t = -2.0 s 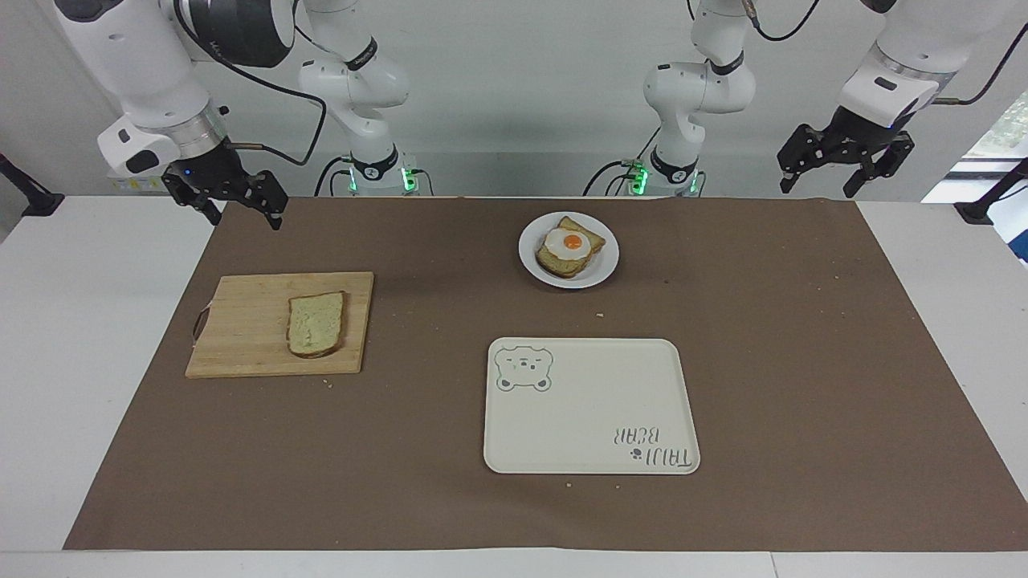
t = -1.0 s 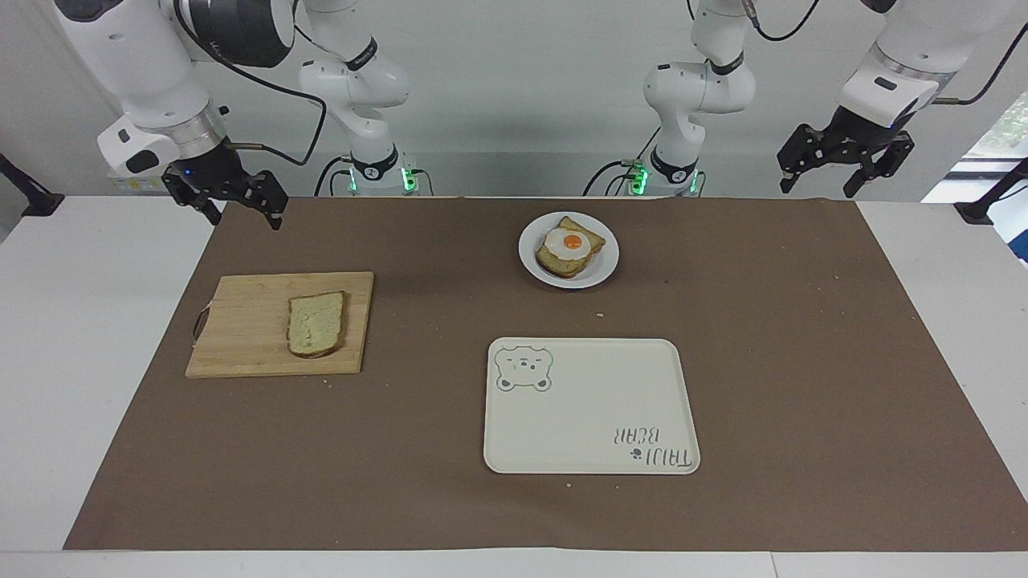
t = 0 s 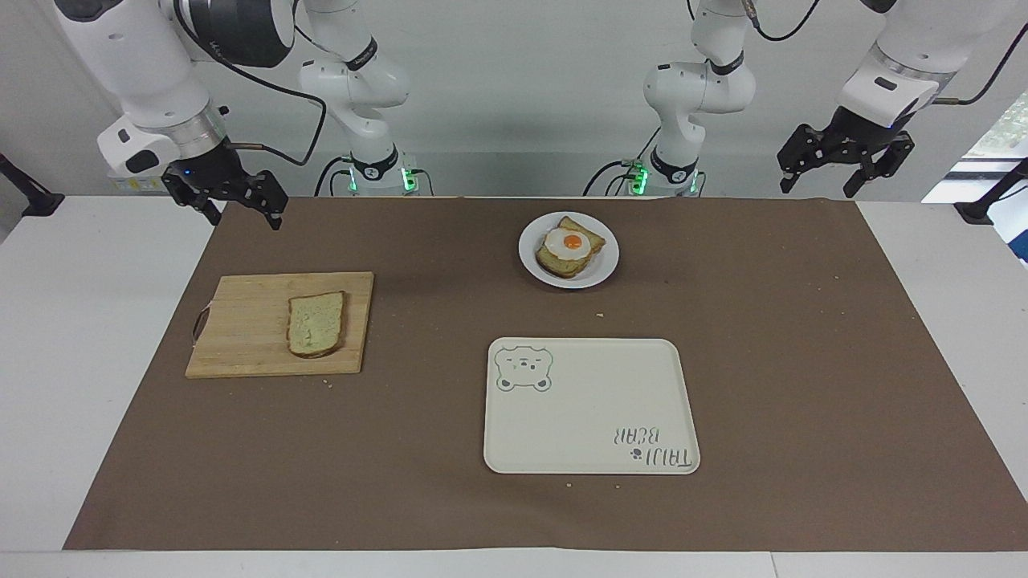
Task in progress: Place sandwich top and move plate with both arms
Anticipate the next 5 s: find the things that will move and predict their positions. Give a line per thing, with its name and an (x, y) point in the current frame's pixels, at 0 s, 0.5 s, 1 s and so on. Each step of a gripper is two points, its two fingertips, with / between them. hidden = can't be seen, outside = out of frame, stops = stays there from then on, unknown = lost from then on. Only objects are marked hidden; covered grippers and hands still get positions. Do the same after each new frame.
plain bread slice: (316, 324) (316, 324) (316, 324) (315, 324) (315, 324) (330, 316) (399, 298) (494, 270) (556, 242) stops
robot's left gripper: (788, 188)/(847, 191) (788, 188)/(847, 191) (785, 187)/(843, 190) (762, 187)/(814, 196) (760, 185)/(810, 195) (782, 194)/(838, 199) (788, 199)/(846, 204) stops
robot's right gripper: (218, 221)/(275, 226) (220, 242)/(277, 241) (260, 297)/(308, 294) (278, 320)/(307, 318) (294, 321)/(299, 321) (301, 312)/(305, 312) (375, 293)/(379, 292) (477, 267)/(480, 266) (535, 233)/(538, 233) (540, 226)/(543, 227) (538, 235)/(542, 234)

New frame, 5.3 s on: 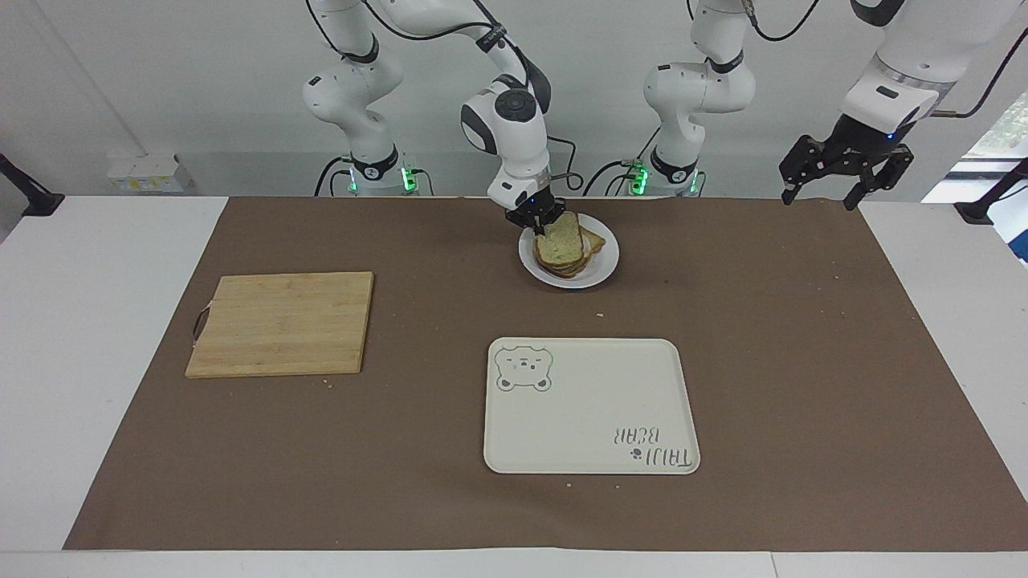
robot's left gripper: (790, 200)/(848, 204) (790, 200)/(848, 204) (790, 200)/(847, 204) (789, 200)/(847, 204) (760, 197)/(814, 208) (689, 194)/(729, 217) (641, 198)/(674, 219) (617, 228)/(641, 241) (609, 244)/(625, 251) (608, 248)/(622, 254) (601, 252)/(612, 256)
robot's right gripper: (539, 235)/(542, 234) (551, 232)/(554, 232) (535, 231)/(562, 231) (459, 240)/(502, 244) (337, 261)/(387, 260) (231, 235)/(287, 238) (221, 222)/(276, 226) stops

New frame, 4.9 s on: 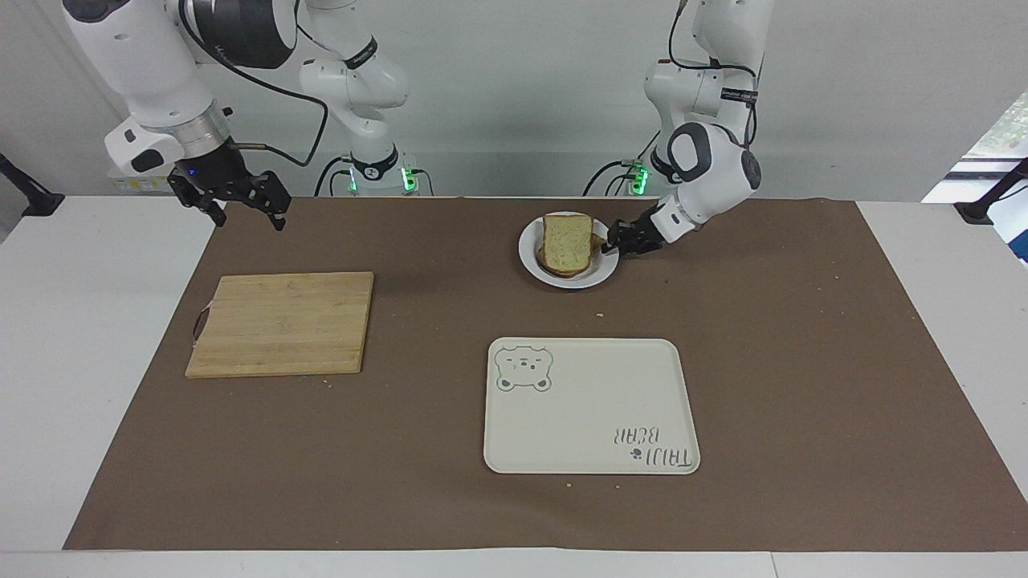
plain bread slice: (567, 244) (561, 244) (575, 250) (610, 283) (627, 340) (595, 391) (584, 401) stops
white round plate: (569, 250) (564, 251) (578, 257) (615, 291) (630, 346) (600, 399) (589, 407) stops
toast with fried egg: (570, 247) (566, 247) (580, 253) (615, 288) (630, 344) (598, 394) (588, 402) stops
robot's left gripper: (602, 252)/(614, 256) (603, 252)/(607, 253) (621, 253)/(623, 255) (668, 279)/(669, 280) (685, 331)/(685, 332) (648, 385)/(649, 385) (640, 388)/(641, 390) (655, 379)/(671, 387) (727, 332)/(776, 348) (798, 258)/(862, 269) (799, 177)/(862, 185)

